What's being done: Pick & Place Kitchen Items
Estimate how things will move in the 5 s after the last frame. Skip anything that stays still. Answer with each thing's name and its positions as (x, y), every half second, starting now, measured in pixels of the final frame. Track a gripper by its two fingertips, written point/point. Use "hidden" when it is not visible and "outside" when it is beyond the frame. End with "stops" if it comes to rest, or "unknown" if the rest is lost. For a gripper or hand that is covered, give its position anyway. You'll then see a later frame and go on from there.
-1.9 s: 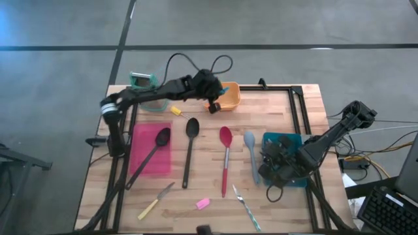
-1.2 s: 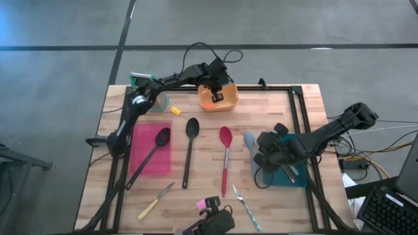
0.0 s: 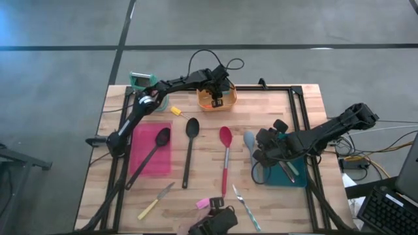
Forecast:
black serving spoon: (190, 150) (190, 150) (190, 150) (190, 150) (190, 150) (190, 150) (190, 150) (190, 150) (192, 151) (197, 152) (200, 155)
black serving spoon: (149, 157) (149, 157) (149, 157) (149, 157) (149, 157) (149, 157) (149, 157) (149, 157) (150, 156) (154, 154) (157, 152)
pink plastic tray: (150, 149) (150, 149) (150, 149) (150, 149) (150, 149) (150, 149) (150, 149) (151, 149) (153, 148) (158, 147) (161, 146)
robot's left gripper: (220, 92)/(220, 95) (219, 84)/(220, 91) (215, 83)/(217, 91) (198, 113)/(203, 120) (187, 134)/(194, 139) (184, 142)/(190, 146) (186, 146)/(193, 149) (187, 148)/(193, 151) (188, 148)/(193, 151) (198, 150)/(200, 152) (207, 153)/(208, 155)

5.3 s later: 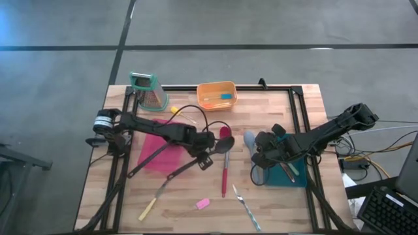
black serving spoon: (201, 157) (168, 152) (161, 153) (154, 152) (157, 152) (146, 155) (142, 157) (141, 158) (140, 157) stops
black serving spoon: (157, 152) (157, 152) (157, 152) (157, 152) (156, 152) (144, 156) (140, 157) stops
pink plastic tray: (162, 146) (162, 146) (162, 146) (162, 146) (161, 146) (153, 147) (150, 148) stops
robot's left gripper: (204, 157)/(206, 159) (174, 150)/(176, 153) (165, 148)/(167, 150) (153, 149)/(156, 151) (158, 150)/(161, 152) (143, 154)/(145, 156) (140, 153)/(144, 155) (140, 153)/(144, 155) (138, 152)/(145, 156) (138, 155)/(146, 160) (135, 153)/(143, 158)

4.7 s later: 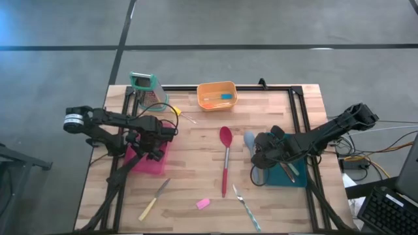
yellow silicone brush: (183, 115) (183, 115) (183, 115) (183, 115) (183, 115) (183, 115) (183, 115) (183, 114) (182, 111) (182, 109) (180, 105)
robot's left gripper: (138, 154)/(146, 159) (135, 153)/(143, 158) (145, 149)/(152, 154) (174, 142)/(180, 148) (188, 124)/(190, 133) (175, 106)/(178, 114) (176, 106)/(177, 114) (176, 109)/(178, 116) (176, 108)/(177, 115) (177, 111)/(177, 112) (171, 113)/(171, 114)

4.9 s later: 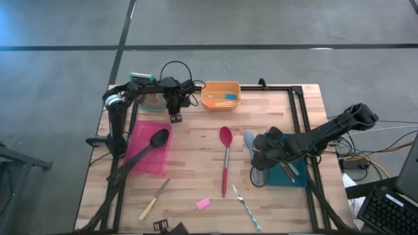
yellow silicone brush: (180, 106) (177, 98) (194, 94) (211, 95) (216, 96) (217, 98) stops
robot's left gripper: (173, 113)/(173, 114) (172, 107)/(172, 108) (196, 93)/(196, 94) (219, 93)/(219, 94) (221, 91)/(221, 92) (217, 94)/(217, 95) (213, 97)/(213, 98) (211, 97)/(211, 99) (211, 94)/(212, 100) (212, 90)/(215, 97) (208, 106)/(210, 114)

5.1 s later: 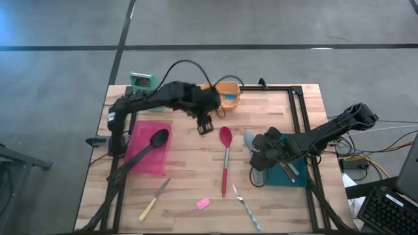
knife with teal patterned handle: (247, 208) (247, 208) (247, 208) (247, 208) (247, 208) (246, 208) (246, 210) (246, 210) (245, 210) (244, 205) (243, 201)
robot's left gripper: (206, 110)/(208, 118) (188, 134)/(190, 143) (181, 143)/(185, 150) (188, 145)/(191, 153) (193, 140)/(196, 148) (194, 136)/(196, 143) (193, 133)/(195, 140) stops
robot's right gripper: (251, 150)/(257, 141) (250, 150)/(255, 142) (241, 159)/(245, 151) (236, 179)/(238, 172) (246, 202)/(247, 197) (242, 215)/(247, 208) (243, 219)/(250, 213) (247, 221)/(252, 217) (245, 214)/(245, 214) (248, 202)/(248, 202) (249, 204)/(249, 204)

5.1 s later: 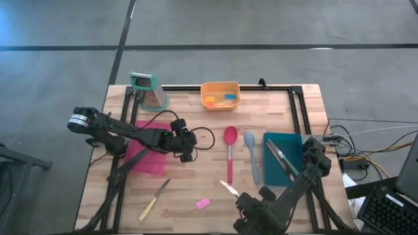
knife with teal patterned handle: (242, 200) (242, 195) (257, 177) (279, 164) (284, 160) stops
robot's right gripper: (248, 206)/(248, 206) (250, 199)/(250, 198) (263, 183)/(263, 183) (284, 170)/(285, 170) (291, 166)/(291, 166) (288, 163)/(288, 163) (285, 166)/(285, 166) (283, 167)/(286, 165) (278, 168)/(284, 163) (267, 158)/(273, 154) (252, 146)/(255, 143)

